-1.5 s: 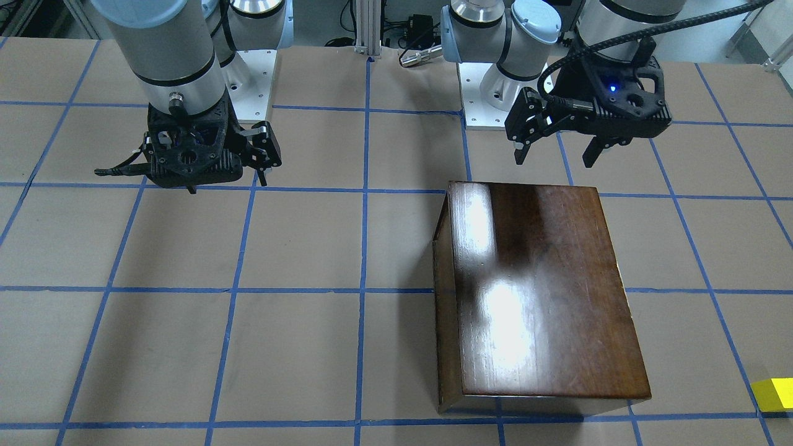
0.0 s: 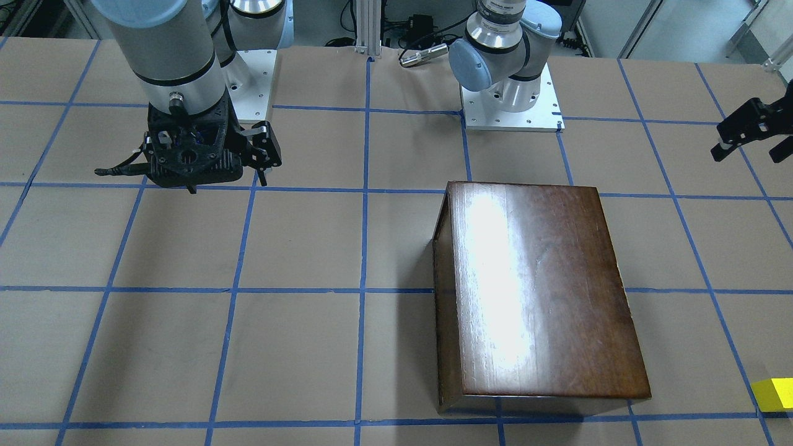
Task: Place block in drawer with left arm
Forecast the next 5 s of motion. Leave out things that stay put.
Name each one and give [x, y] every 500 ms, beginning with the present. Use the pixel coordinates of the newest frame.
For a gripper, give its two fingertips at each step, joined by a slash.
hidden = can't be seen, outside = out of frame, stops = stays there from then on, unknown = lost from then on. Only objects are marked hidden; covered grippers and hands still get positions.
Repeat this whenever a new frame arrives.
light wooden drawer with dark front: hidden hidden hidden hidden hidden hidden hidden [567, 299] [578, 299] [593, 299] [609, 300]
robot's left gripper: [772, 161]/[719, 159] [766, 199]/[722, 192] [741, 254]/[704, 247] [699, 289]/[664, 279] [667, 305]/[634, 292] [649, 310]/[618, 297] [639, 314]/[609, 301] [642, 316]/[611, 303] [665, 311]/[635, 301] [690, 303]/[660, 294] [697, 300]/[668, 293]

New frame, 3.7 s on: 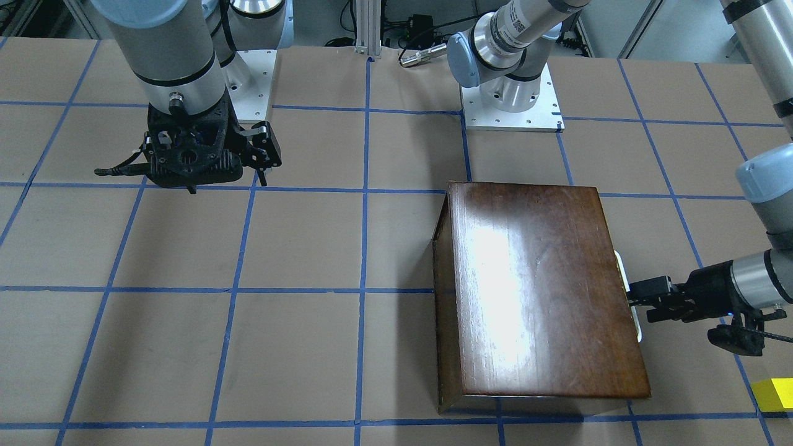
light wooden drawer with dark front: [567, 299] [583, 299] [598, 299] [613, 300] [624, 299] [635, 299] [642, 299] stops
robot's left gripper: [646, 315]/[616, 303] [672, 309]/[641, 299] [694, 301]/[665, 292] [698, 301]/[669, 293] [705, 300]/[677, 293] [723, 293]/[693, 287] [746, 279]/[712, 272] [767, 223]/[726, 215] [757, 172]/[710, 165] [696, 168]/[641, 164] [617, 174]/[557, 173]

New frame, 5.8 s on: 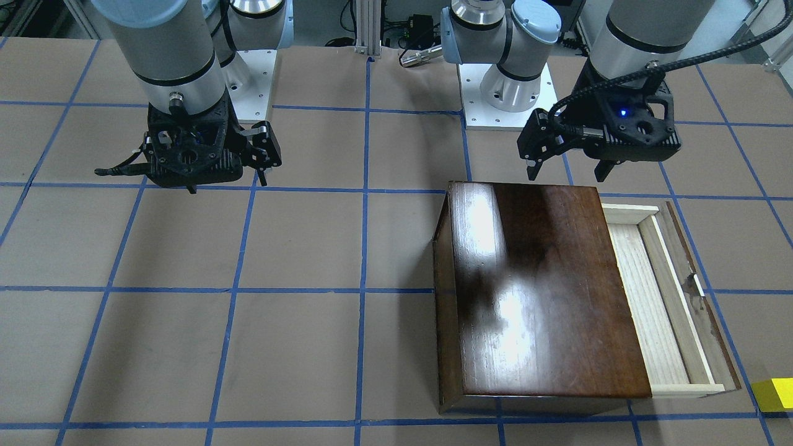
robot's left gripper: [594, 178]/[532, 176] [595, 177]/[533, 175] [626, 182]/[565, 180] [719, 218]/[660, 200] [774, 292]/[719, 256] outside/[770, 299] outside/[789, 328] outside/[782, 346] outside/[777, 353] outside/[773, 362] [790, 417]/[765, 368]

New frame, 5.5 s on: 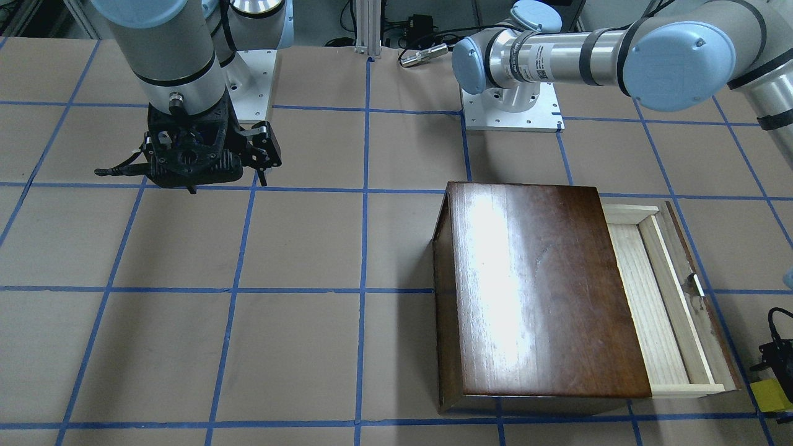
yellow block: [774, 395] [773, 394] [772, 393] [777, 387] [783, 379] [787, 357] [774, 292] [713, 290] [651, 288] [642, 289] [642, 290]
robot's left gripper: [780, 419]/[756, 371] [781, 416]/[757, 370] [774, 408]/[760, 381] [775, 409]/[760, 381] [781, 406]/[766, 378] outside/[787, 338] [782, 310]/[764, 281] [705, 288]/[691, 259] [650, 303]/[640, 275] [631, 310]/[622, 282] [651, 306]/[634, 258]

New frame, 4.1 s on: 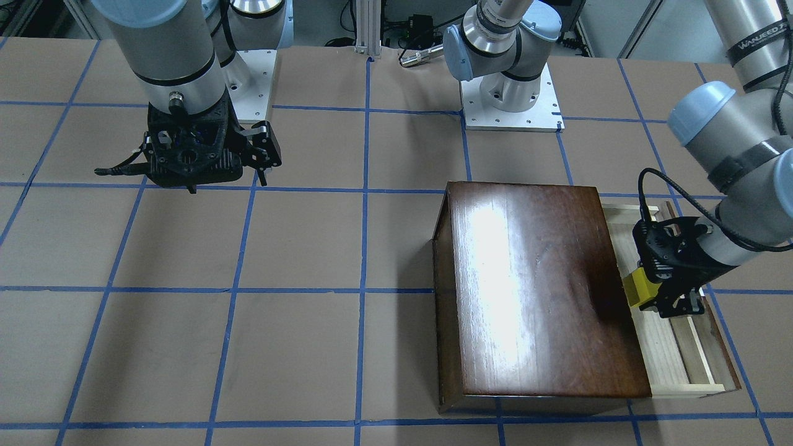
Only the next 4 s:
robot's left gripper: [645, 305]/[635, 277] [631, 310]/[622, 282] [654, 299]/[637, 251] [658, 228]/[637, 178] [656, 179]/[616, 135] [587, 174]/[532, 145] [555, 160]/[495, 152] [570, 154]/[510, 158] [569, 156]/[510, 159]

